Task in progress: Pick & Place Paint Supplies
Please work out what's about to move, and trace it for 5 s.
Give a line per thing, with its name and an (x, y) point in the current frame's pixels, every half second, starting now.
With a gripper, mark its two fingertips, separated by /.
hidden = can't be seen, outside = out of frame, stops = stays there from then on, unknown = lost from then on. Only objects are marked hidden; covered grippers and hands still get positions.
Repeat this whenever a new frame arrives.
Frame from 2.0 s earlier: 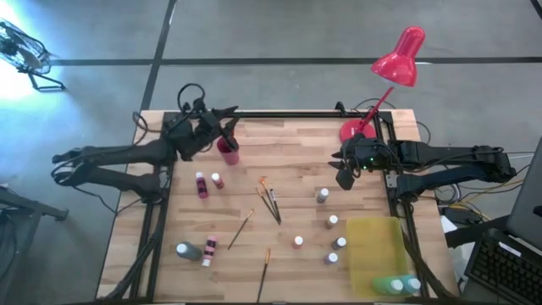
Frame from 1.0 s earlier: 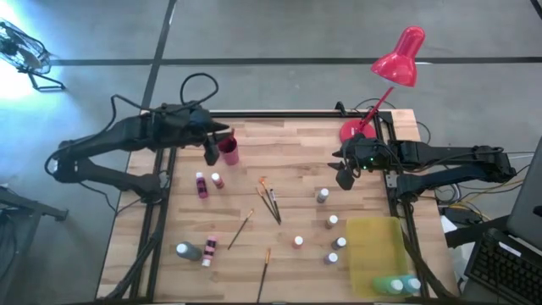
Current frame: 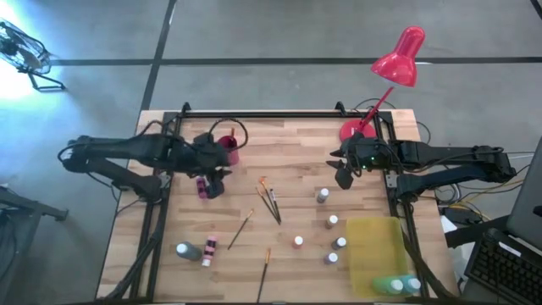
robot's left gripper: (230, 165)/(232, 172) (226, 170)/(228, 176) (228, 167)/(229, 174) (221, 163)/(223, 170) (196, 186)/(198, 192) (178, 216)/(179, 223) (163, 227)/(164, 234) (163, 236)/(167, 246) (169, 244)/(175, 259) (181, 244)/(186, 259) (193, 240)/(197, 255)
robot's right gripper: (326, 162)/(329, 155) (325, 165)/(327, 160) (322, 188)/(325, 182) (319, 185)/(322, 177) (322, 178)/(325, 170) (322, 173)/(328, 163) (322, 173)/(329, 164) stops

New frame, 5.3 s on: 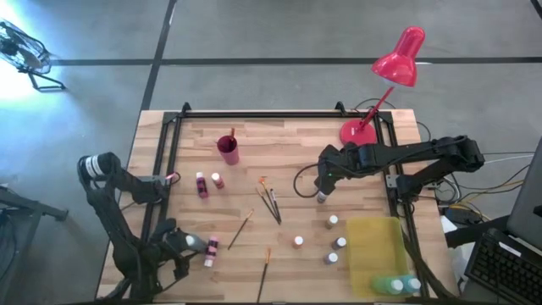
large gray paint bottle: (196, 243) (196, 234) (210, 206) (230, 195) (250, 184) (264, 176) (278, 170) (287, 170) stops
robot's left gripper: (196, 237)/(200, 253) (196, 234)/(199, 244) (213, 202)/(216, 211) (242, 184)/(245, 194) (254, 181)/(256, 190) (266, 172)/(268, 182) (279, 165)/(280, 175) (289, 165)/(289, 175) stops
robot's right gripper: (322, 172)/(331, 162) (313, 172)/(320, 162) (288, 181)/(289, 169) (288, 183)/(288, 167) (293, 179)/(293, 164) (294, 175)/(296, 158) (302, 166)/(303, 151) (303, 165)/(305, 149) (298, 161)/(301, 146) (287, 169)/(289, 151) (282, 168)/(284, 152)

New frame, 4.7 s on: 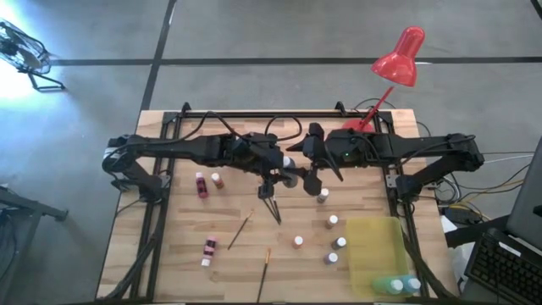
large gray paint bottle: (289, 172) (288, 172) (288, 172) (291, 170) (311, 169) (340, 195) (358, 227) (367, 249) (369, 265) (368, 273) (369, 283)
robot's left gripper: (290, 168)/(290, 178) (290, 168)/(290, 178) (290, 168)/(289, 178) (288, 167)/(288, 180) (271, 160)/(270, 177) (255, 158)/(256, 174) stops
robot's right gripper: (285, 169)/(287, 151) (281, 167)/(283, 153) (281, 167)/(281, 160) (282, 167)/(282, 160) (308, 160)/(308, 153) (337, 192)/(335, 184) (363, 231)/(357, 224) (380, 258)/(372, 253) (378, 270)/(371, 266) (377, 278)/(370, 274) (379, 289)/(371, 285)

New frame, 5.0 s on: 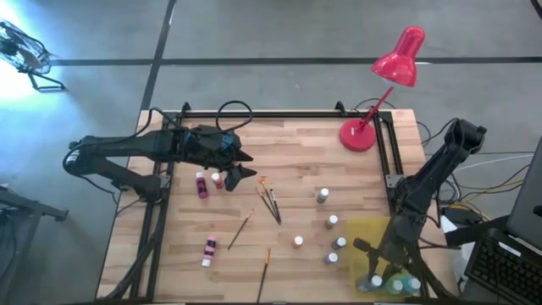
robot's left gripper: (253, 160)/(257, 172) (254, 159)/(258, 172) (255, 158)/(259, 171) (255, 158)/(259, 171) (256, 158)/(259, 171) (256, 159)/(259, 172) (252, 144)/(255, 161) (239, 125)/(245, 142) (240, 121)/(246, 138) (237, 124)/(244, 141) (247, 130)/(252, 146)
robot's right gripper: (379, 289)/(371, 285) (376, 293)/(368, 290) (379, 293)/(370, 289) (384, 295)/(371, 288) (386, 277)/(376, 269) (355, 228)/(352, 219) (338, 183)/(340, 177) (335, 170)/(337, 166) (334, 173)/(336, 167) (334, 184)/(337, 176) (334, 191)/(337, 183)

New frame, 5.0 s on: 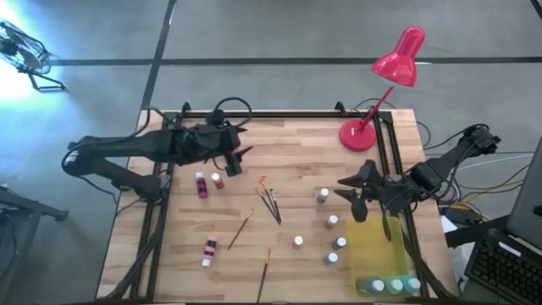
robot's right gripper: (334, 191)/(337, 183) (334, 204)/(337, 195) (334, 197)/(338, 188) (334, 196)/(338, 186) (330, 195)/(334, 184) (326, 196)/(331, 185) (322, 197)/(327, 186) stops

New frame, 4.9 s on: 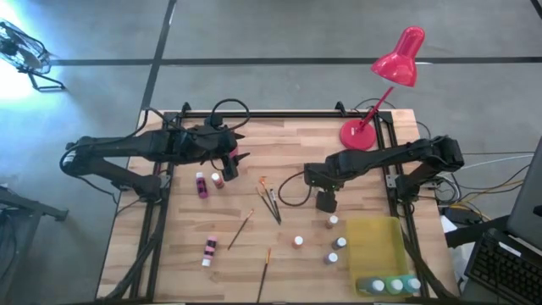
robot's right gripper: (321, 196)/(324, 185) (322, 194)/(324, 184) (321, 194)/(323, 185) (321, 194)/(323, 185) (323, 192)/(324, 187) (335, 191)/(335, 185) (364, 210)/(364, 204) (388, 231)/(390, 225) (399, 250)/(403, 245) (399, 261)/(404, 257) (394, 267)/(399, 263)

